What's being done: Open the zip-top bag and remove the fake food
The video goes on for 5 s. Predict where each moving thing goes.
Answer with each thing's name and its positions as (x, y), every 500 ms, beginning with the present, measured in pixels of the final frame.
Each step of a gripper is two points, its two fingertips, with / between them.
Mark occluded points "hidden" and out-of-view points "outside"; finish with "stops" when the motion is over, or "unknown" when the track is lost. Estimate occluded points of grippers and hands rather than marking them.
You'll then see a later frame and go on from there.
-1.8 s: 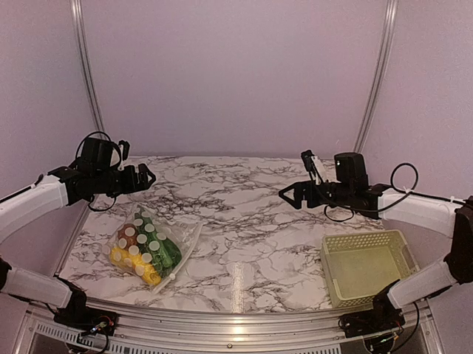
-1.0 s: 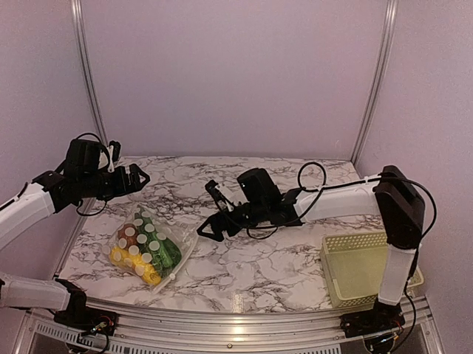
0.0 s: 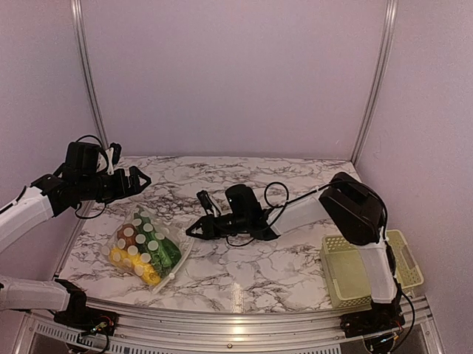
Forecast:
clear polka-dot zip-top bag of fake food: (149, 248) (159, 228) (187, 210) (207, 208) (211, 220) (211, 230) (209, 233) (201, 223) (195, 219) (192, 218) (194, 212)
bright green fake cucumber: (156, 243) (161, 226) (183, 211) (205, 212) (211, 225) (210, 237) (208, 240) (202, 229) (197, 224) (195, 222) (195, 214)
dark green fake cucumber: (151, 251) (158, 238) hidden (213, 231) (214, 239) (214, 250) (211, 254) (206, 239) (202, 234) (200, 232) (200, 220)
robot's left gripper: (128, 189)/(150, 181) (129, 188)/(151, 180) (129, 182)/(150, 175) (144, 175)/(160, 175) (172, 173)/(182, 191) (197, 190)/(203, 210) (200, 200)/(200, 200) (185, 192)/(185, 192) (178, 187)/(178, 187) (174, 188)/(174, 188) (168, 183)/(170, 184)
robot's right gripper: (188, 232)/(191, 232) (194, 210)/(194, 210) (193, 167)/(193, 167) (210, 171)/(210, 171) (212, 182)/(212, 181) (206, 193)/(206, 193) (206, 194)/(207, 185) (249, 198)/(256, 182) (233, 226)/(242, 212) (232, 227)/(238, 220) (230, 209)/(230, 209)

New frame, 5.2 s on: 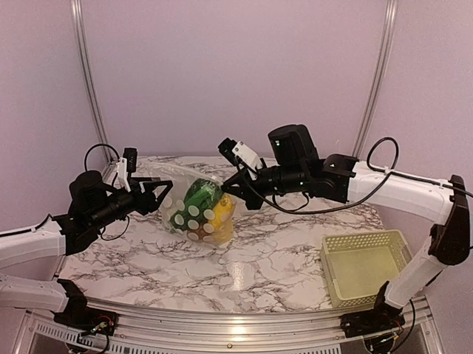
clear polka-dot zip-top bag of fake food: (197, 206) (196, 219) (200, 228) (202, 231) (202, 231) (200, 232) (203, 232) (217, 228) (219, 222) (205, 215) (198, 230)
bright green fake cucumber: (195, 206) (196, 220) (199, 228) (200, 230) (200, 231) (199, 232) (201, 232) (218, 229) (221, 223) (205, 216) (201, 235)
dark green fake cucumber: (200, 209) (203, 225) (205, 234) (207, 235) (207, 236) (206, 237) (208, 237) (227, 234) (230, 228) (215, 221) (209, 241)
robot's left gripper: (160, 180)/(171, 183) (130, 163)/(150, 172) (179, 182)/(190, 210) (211, 192)/(213, 213) (219, 206)/(220, 221) (223, 209)/(223, 217) (218, 208)/(218, 210) (190, 195)/(190, 197) (169, 192)/(169, 195) (168, 202)/(168, 205) (163, 179)/(172, 198)
robot's right gripper: (222, 189)/(222, 189) (231, 214)/(231, 214) (233, 216)/(233, 216) (234, 214)/(234, 214) (233, 216)/(233, 216) (232, 216)/(232, 216) (235, 218)/(235, 218) (254, 206)/(254, 206) (257, 198)/(257, 198) (218, 186)/(218, 186) (230, 213)/(230, 213)

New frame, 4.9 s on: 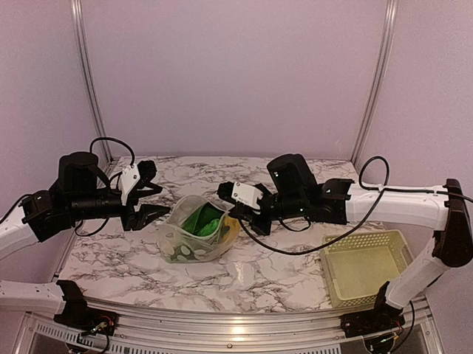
clear polka-dot zip-top bag of fake food: (198, 230) (196, 232) (196, 232) (188, 229) (191, 230) (197, 234) (202, 236) (202, 237) (206, 240) stops
bright green fake cucumber: (201, 235) (198, 235) (198, 235) (192, 230) (194, 230) (201, 232) (208, 235) (209, 243) (211, 245) stops
dark green fake cucumber: (210, 241) (207, 241) (207, 241) (198, 237) hidden hidden hidden hidden hidden hidden hidden
robot's left gripper: (162, 190)/(169, 210) (186, 175)/(194, 190) (203, 194)/(207, 204) (193, 196)/(193, 196) (175, 184)/(175, 184) (205, 201)/(205, 201) (219, 206)/(219, 206) (220, 207)/(220, 207) (220, 209)/(220, 209) stops
robot's right gripper: (229, 215)/(230, 215) (229, 214)/(229, 214) (230, 214)/(230, 214) (221, 201)/(221, 201) (196, 179)/(196, 179) (227, 200)/(235, 184) (229, 189)/(234, 179) (228, 226)/(233, 215) (232, 241)/(238, 226) (233, 248)/(238, 235) (236, 243)/(237, 239)

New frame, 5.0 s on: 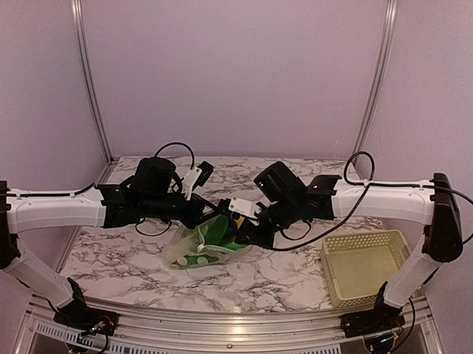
bright green fake cucumber: (209, 248) (216, 240) (232, 227) (249, 216) (280, 208) (315, 201) (336, 217) (344, 229) (349, 230) (354, 240) (356, 248)
robot's right gripper: (236, 242)/(237, 238) (245, 228)/(247, 224) (266, 218)/(267, 214) (282, 209)/(284, 206) (314, 206)/(317, 204) (342, 206)/(345, 205) (356, 221)/(360, 222) (354, 241)/(357, 242) (347, 257)/(350, 258) (341, 263)/(347, 266) (339, 252)/(351, 257)

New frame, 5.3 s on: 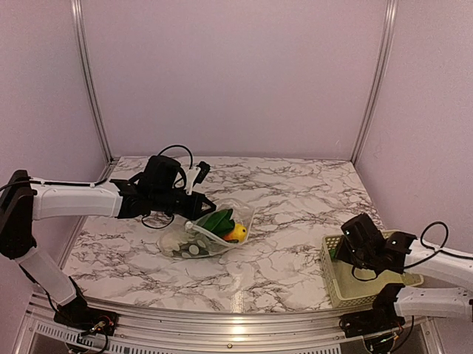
bright green fake cucumber: (358, 254) (355, 248) (342, 227) (335, 214) stops
pale green perforated basket: (370, 267) (365, 261) (350, 240) (341, 226) stops
robot's right gripper: (338, 246)/(352, 251) (332, 236)/(350, 240) (315, 216)/(332, 217) (305, 202)/(321, 201) (283, 181)/(297, 177) (245, 190)/(254, 180) (231, 227)/(235, 220) (229, 238)/(233, 232) (231, 246)/(235, 240) (232, 239)/(237, 234) (233, 244)/(237, 239)

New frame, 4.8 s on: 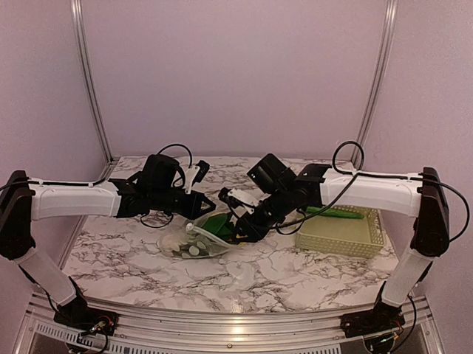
dark green fake cucumber: (206, 246) (207, 247) (208, 246) (227, 230) (256, 207) (293, 185) (323, 195) (323, 198) (327, 209) (326, 227) (326, 227)
robot's right gripper: (233, 240)/(238, 235) (232, 250)/(238, 244) (236, 246)/(237, 245) (261, 225)/(262, 225) (292, 211)/(292, 210) (321, 196)/(322, 196) (342, 207)/(343, 207) (342, 212)/(343, 212) (344, 217)/(346, 217) (332, 210)/(346, 210) (273, 194)/(283, 190)

